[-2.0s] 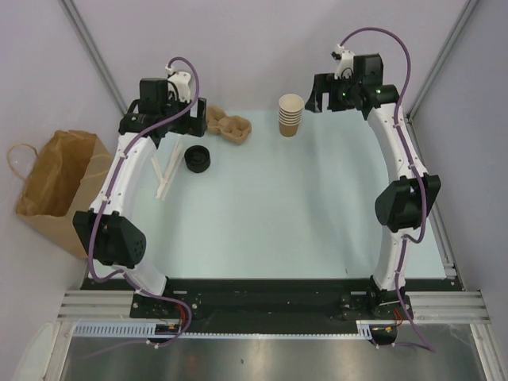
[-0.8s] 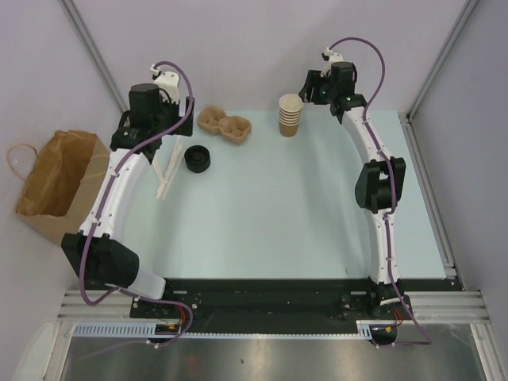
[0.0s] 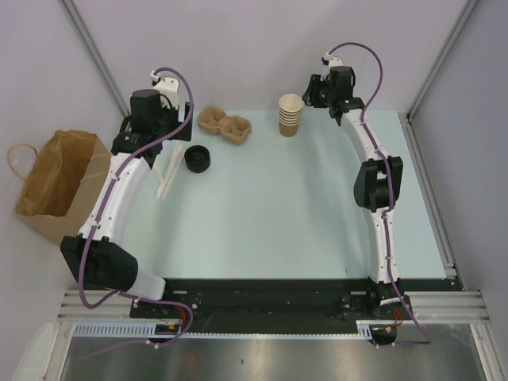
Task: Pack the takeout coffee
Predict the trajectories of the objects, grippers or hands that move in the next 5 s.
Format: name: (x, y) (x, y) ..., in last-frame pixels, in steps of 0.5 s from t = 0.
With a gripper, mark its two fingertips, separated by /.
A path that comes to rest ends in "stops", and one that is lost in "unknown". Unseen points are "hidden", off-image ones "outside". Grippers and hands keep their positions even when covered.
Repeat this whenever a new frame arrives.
robot's left gripper: (157, 121)/(188, 126) (157, 121)/(187, 126) (156, 121)/(187, 126) (156, 120)/(187, 125) (157, 121)/(187, 126) (158, 121)/(188, 126) (160, 121)/(190, 127) (160, 121)/(190, 126) (160, 121)/(189, 126) (161, 121)/(190, 127) (170, 120)/(198, 126)
robot's right gripper: (303, 98)/(312, 99) (300, 102)/(307, 102) (299, 104)/(304, 105) (300, 104)/(304, 104) (302, 104)/(303, 104) (302, 104)/(302, 104) (298, 104)/(298, 104) (295, 104)/(297, 104) (296, 104)/(299, 103) (298, 103)/(298, 103) (298, 97)/(298, 97)

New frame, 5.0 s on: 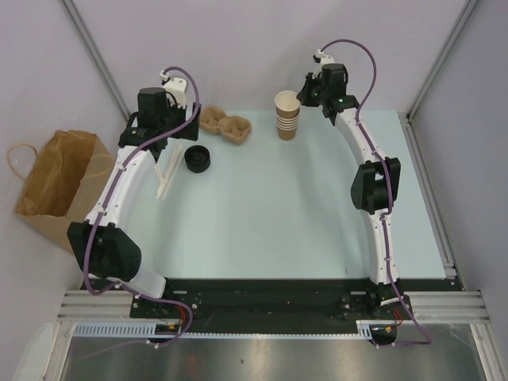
brown paper cup: (287, 106) (293, 95) (295, 91) (283, 143) (271, 200) (267, 224) stops
robot's left gripper: (169, 121)/(197, 127) (173, 119)/(201, 125) (172, 111)/(201, 117) (170, 127)/(196, 128) (175, 141)/(201, 145) (175, 146)/(201, 151) (178, 148)/(203, 155) (191, 148)/(206, 154) (204, 160)/(213, 164) (204, 161)/(210, 164) (204, 160)/(209, 162)
robot's right gripper: (298, 97)/(298, 97) (301, 95)/(301, 95) (311, 71)/(311, 71) (294, 116)/(294, 116) (278, 186)/(278, 186) (268, 208)/(268, 208) (267, 210)/(273, 198) (273, 165)/(292, 144) (303, 154)/(324, 143) stops

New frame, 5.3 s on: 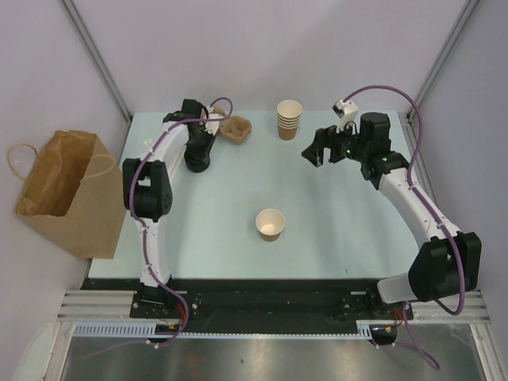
black cup lid: (197, 157) (196, 157) (195, 152) (199, 136) (224, 109) (244, 88) (252, 85) (254, 87) (253, 85) stops
robot's left gripper: (205, 160)/(208, 161) (207, 161)/(207, 161) (206, 157)/(206, 157) (211, 141)/(211, 141) (238, 123)/(238, 123) (245, 90)/(245, 90) (252, 94)/(252, 94) stops
robot's right gripper: (303, 153)/(323, 144) (304, 153)/(324, 144) (303, 152)/(323, 144) (301, 150)/(320, 142) (283, 130)/(299, 123) (286, 100)/(297, 102) (262, 77)/(266, 78) (260, 82)/(262, 81) (262, 87)/(262, 85) (257, 88)/(258, 84) (254, 87)/(254, 84)

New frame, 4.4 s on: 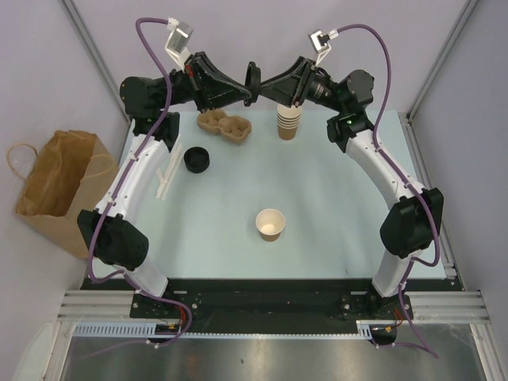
black cup lid: (252, 84) (252, 82) (251, 81) (251, 81) (252, 82) (252, 83) (256, 93) (258, 131) (261, 197) (272, 215) (268, 217)
robot's left gripper: (251, 92)/(251, 92) (251, 92)/(251, 92) (251, 91)/(251, 91) (250, 89)/(250, 89) (251, 90)/(251, 90) (252, 92)/(252, 92) (245, 83)/(243, 98) (211, 101)/(226, 111) (201, 158)/(221, 158) (200, 174)/(220, 172) (201, 180)/(220, 177)
robot's right gripper: (257, 89)/(258, 85) (254, 87)/(254, 83) (255, 86)/(255, 83) (255, 84)/(254, 82) (255, 82)/(254, 80) (255, 80)/(255, 80) (261, 80)/(261, 80) (264, 124)/(264, 124) (270, 185)/(270, 185) (276, 205)/(276, 205) (272, 206)/(272, 206)

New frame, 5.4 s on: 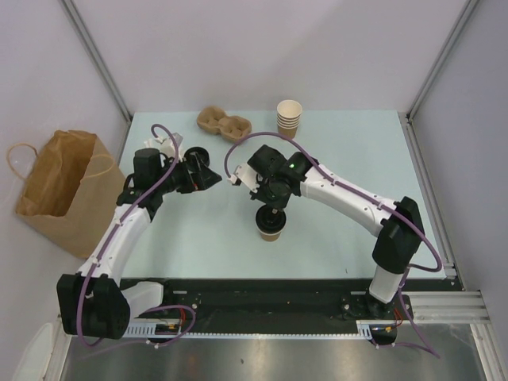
robot's left gripper: (201, 180)/(220, 177) (201, 181)/(220, 177) (201, 182)/(220, 178) (201, 182)/(220, 178) (201, 181)/(220, 178) (215, 180)/(230, 183) (248, 207)/(253, 210) (262, 219)/(262, 219) (266, 218)/(266, 218) stops
robot's right gripper: (275, 206)/(275, 206) (276, 207)/(276, 207) (275, 208)/(275, 208) (273, 209)/(274, 207) (265, 207)/(270, 195) (273, 192)/(283, 179) (275, 213)/(281, 210) (274, 217)/(275, 217) (272, 219)/(272, 219) stops

